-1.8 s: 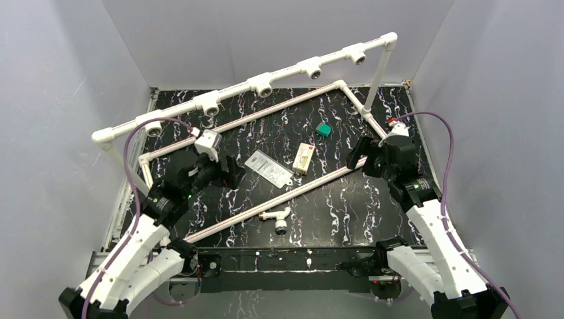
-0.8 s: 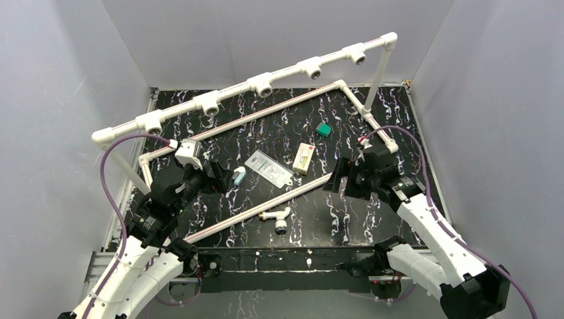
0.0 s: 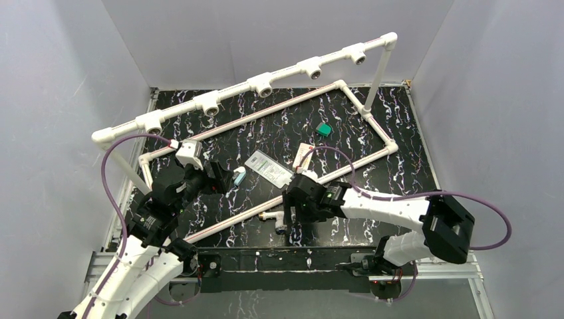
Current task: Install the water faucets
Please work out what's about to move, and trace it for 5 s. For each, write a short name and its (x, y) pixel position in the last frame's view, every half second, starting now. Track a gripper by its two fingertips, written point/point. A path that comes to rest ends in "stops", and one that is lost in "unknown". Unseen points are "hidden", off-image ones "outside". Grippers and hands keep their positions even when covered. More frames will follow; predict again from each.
white faucet with chrome knob: (279, 219) (279, 219) (279, 219) (281, 219) (282, 213) (276, 206) (267, 205) (265, 204) (265, 204) (265, 200) (268, 195)
left gripper: (225, 193)/(232, 174) (225, 193)/(232, 174) (226, 193)/(233, 174) (228, 194)/(237, 175) (236, 198)/(245, 183) (244, 205)/(253, 193) (246, 208)/(255, 196) (250, 209)/(256, 201) (251, 208)/(256, 202) (252, 205)/(257, 199) (255, 199)/(258, 192)
right gripper: (285, 204)/(288, 235) (280, 208)/(282, 238) (277, 212)/(279, 237) (279, 213)/(281, 232) (282, 207)/(283, 225) (279, 200)/(278, 218) (270, 197)/(268, 215) (266, 197)/(263, 214) (264, 195)/(261, 215) (277, 193)/(268, 217) (286, 192)/(281, 228)

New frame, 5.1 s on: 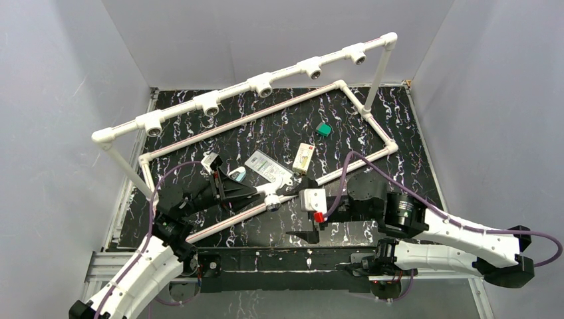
white faucet with chrome knob: (269, 194) (265, 200) (265, 204) (266, 208) (267, 210) (271, 207) (276, 199) (270, 205) (257, 201) (251, 194) (251, 195)
left gripper: (256, 197)/(258, 189) (254, 203)/(253, 196) (255, 205)/(254, 198) (255, 207)/(254, 200) (256, 208)/(255, 201) (255, 212)/(254, 201) (245, 215)/(251, 207) (241, 214)/(250, 203) (241, 215)/(246, 201) (242, 213)/(237, 197) (242, 211)/(238, 199)
right gripper: (287, 191)/(285, 233) (279, 177)/(281, 212) (265, 188)/(275, 211) (265, 192)/(275, 210) (266, 195)/(275, 209) (274, 195)/(280, 207) (284, 194)/(284, 205) (280, 204)/(271, 218) (265, 206)/(257, 217) (260, 198)/(251, 209) (259, 199)/(250, 210)

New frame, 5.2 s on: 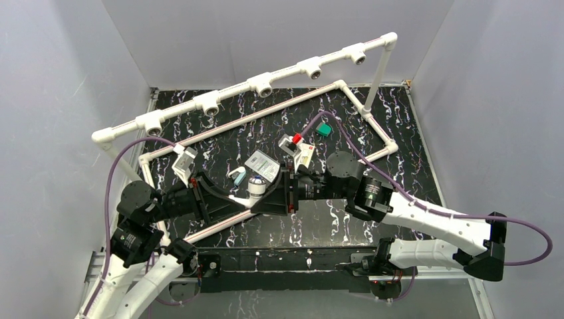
white faucet with chrome knob: (251, 195) (251, 189) (252, 184) (251, 184) (255, 182) (276, 165) (286, 156) (289, 143) (287, 121) (286, 99) (291, 93)
left gripper: (242, 211)/(238, 200) (242, 203)/(237, 196) (242, 198)/(239, 190) (241, 199)/(239, 191) (240, 197)/(239, 188) (228, 176)/(238, 163) (201, 115)/(189, 83) (138, 99)/(189, 86) (141, 97)/(189, 87) (143, 95)/(189, 88) (155, 94)/(198, 88)
right gripper: (258, 199)/(250, 210) (267, 192)/(259, 210) (264, 185)/(257, 200) (264, 188)/(256, 197) (267, 185)/(259, 194) (290, 171)/(281, 179) (296, 162)/(289, 169) (295, 147)/(293, 155) (293, 124)/(290, 132) (292, 100)/(288, 109) (298, 94)/(294, 103)

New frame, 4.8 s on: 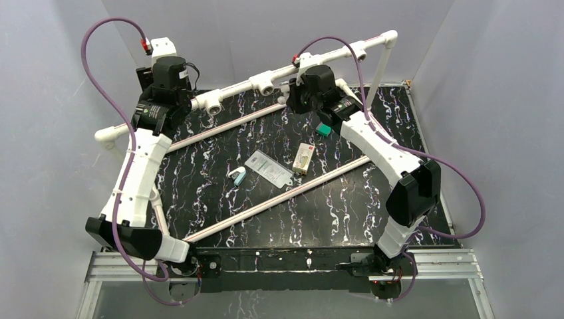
white faucet with chrome knob: (286, 94) (302, 89) (333, 85) (336, 100) (295, 134) (265, 150) (240, 163) (238, 161) (226, 153) (222, 141) (220, 137)
white PVC pipe frame with sockets: (255, 134) (269, 131) (293, 131) stops
left gripper: (146, 93)/(191, 87) (173, 94)/(213, 89) (207, 93)/(245, 86) (180, 87)/(227, 86) (139, 105)/(191, 93) (141, 111)/(191, 95) (145, 114)/(193, 95) (147, 107)/(194, 92) (148, 107)/(197, 95) (149, 107)/(200, 99) (150, 107)/(202, 100)
right gripper: (293, 96)/(289, 106) (308, 90)/(305, 99) (338, 87)/(334, 96) (341, 102)/(336, 111) (303, 137)/(296, 145) (275, 153)/(268, 160) (251, 167)/(244, 174) (249, 165)/(242, 172) (240, 160)/(234, 166) (237, 153)/(230, 157) (235, 149)/(227, 153)

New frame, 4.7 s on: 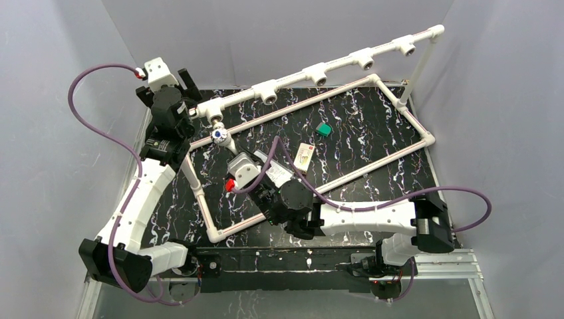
right gripper: (236, 151)/(229, 154) (234, 148)/(226, 152) (232, 146)/(224, 150) (230, 144)/(222, 148) (227, 141)/(219, 147) (228, 138)/(219, 141) (232, 139)/(223, 142) (231, 143)/(219, 145) (231, 142)/(217, 144) (229, 140)/(216, 141) (225, 140)/(216, 138)

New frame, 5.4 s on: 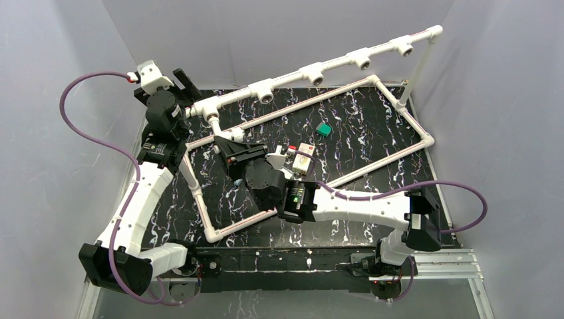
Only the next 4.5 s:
right gripper: (224, 138)/(215, 137) (225, 138)/(215, 138) (227, 138)/(216, 139) (237, 146)/(227, 148) (248, 158)/(233, 172) (261, 156)/(248, 190) (231, 146)/(235, 182) (225, 130)/(227, 163) (225, 131)/(228, 154) (226, 131)/(227, 149)

